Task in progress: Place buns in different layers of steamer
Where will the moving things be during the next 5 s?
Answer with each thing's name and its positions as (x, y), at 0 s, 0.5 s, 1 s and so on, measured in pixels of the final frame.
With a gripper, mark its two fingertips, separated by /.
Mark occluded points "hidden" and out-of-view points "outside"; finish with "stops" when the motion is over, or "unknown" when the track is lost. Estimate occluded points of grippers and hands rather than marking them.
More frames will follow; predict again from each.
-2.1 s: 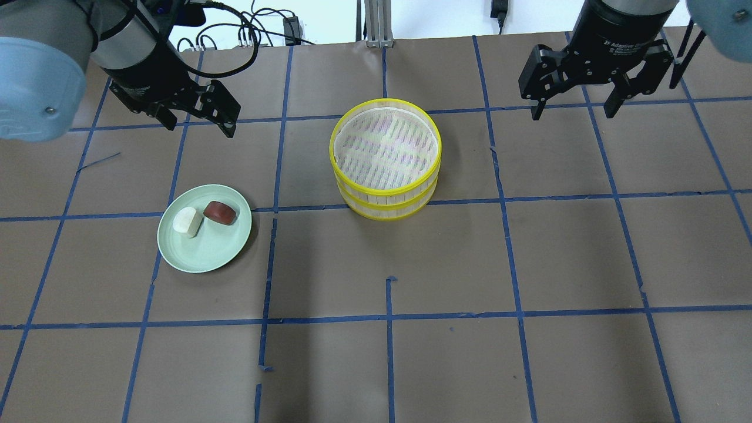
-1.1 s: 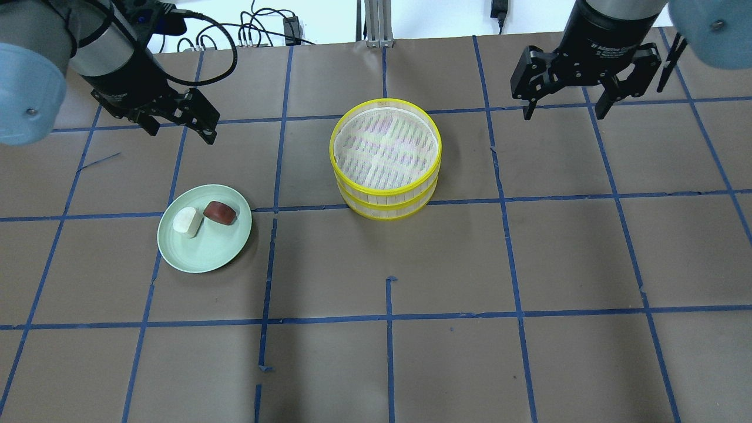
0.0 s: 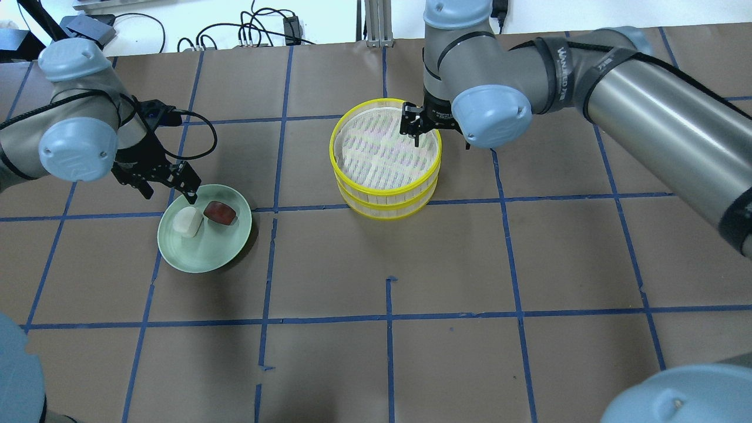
white bun: (187, 221) (187, 221) (187, 218) (188, 213) (194, 180) (271, 154) (333, 153) (385, 153) (384, 152) hidden hidden
yellow-rimmed steamer layer with cloth liner: (385, 153) (385, 153) (387, 153) (389, 153) (450, 119) (535, 110) (536, 117) (530, 122) (486, 121) (448, 133) (410, 146)
robot's left gripper: (152, 197)/(193, 202) (165, 212)/(202, 216) (179, 220)/(196, 222) (184, 211)/(185, 211) (182, 175)/(183, 175) (271, 150)/(272, 150) (360, 149)/(362, 149) (365, 147)/(387, 143) (268, 131)/(311, 129) (196, 162)/(234, 165) (200, 183)/(235, 187)
robot's right gripper: (420, 142)/(466, 145) (421, 153)/(454, 156) (434, 158)/(441, 158) (445, 154)/(449, 154) (511, 119)/(515, 120) (596, 113)/(601, 114) (601, 124)/(607, 124) (593, 124)/(598, 125) (544, 127)/(549, 128) (465, 144)/(470, 145) (436, 158)/(440, 159)

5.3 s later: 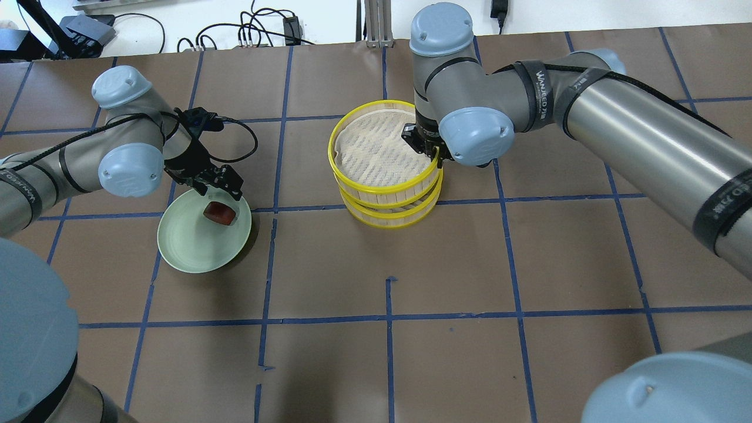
brown bun: (220, 213) (220, 211) (210, 198) (226, 175) (241, 153) (255, 132) (260, 133) (299, 129) (350, 142) (385, 187) (393, 181)
robot's left gripper: (206, 193)/(239, 197) (215, 208)/(238, 211) (210, 192)/(216, 193) (210, 151)/(216, 152) (240, 127)/(247, 127) (254, 124)/(261, 124) (258, 124)/(265, 124) (286, 123)/(293, 122) (352, 122)/(358, 121) (355, 133)/(392, 123) (310, 116)/(356, 108)
robot's right gripper: (436, 162)/(440, 163) (437, 164)/(441, 165) (438, 169)/(442, 170) (438, 169)/(442, 171) (439, 168)/(443, 169) (439, 168)/(443, 169) (433, 167)/(449, 171) (449, 128)/(494, 140) (531, 70)/(593, 82) (544, 77)/(614, 78) (543, 92)/(609, 90)

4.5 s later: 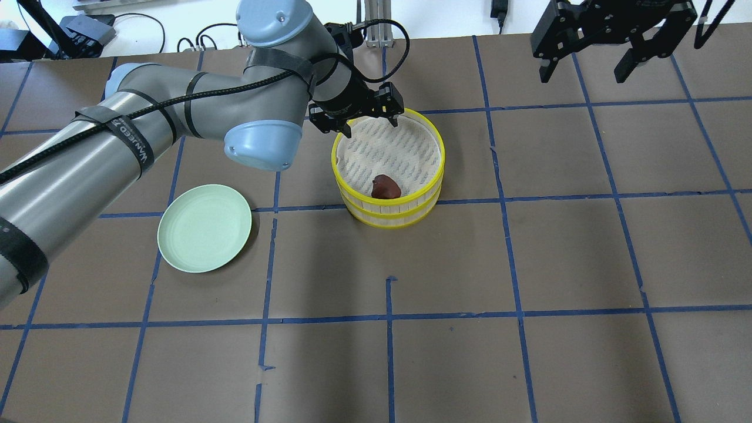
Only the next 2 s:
robot's left gripper: (354, 132)/(392, 122) (307, 115)/(353, 108) (191, 138)/(242, 137) (172, 151)/(225, 152) (172, 152)/(226, 153)
robot's right gripper: (544, 78)/(614, 79) (542, 93)/(608, 91) stops

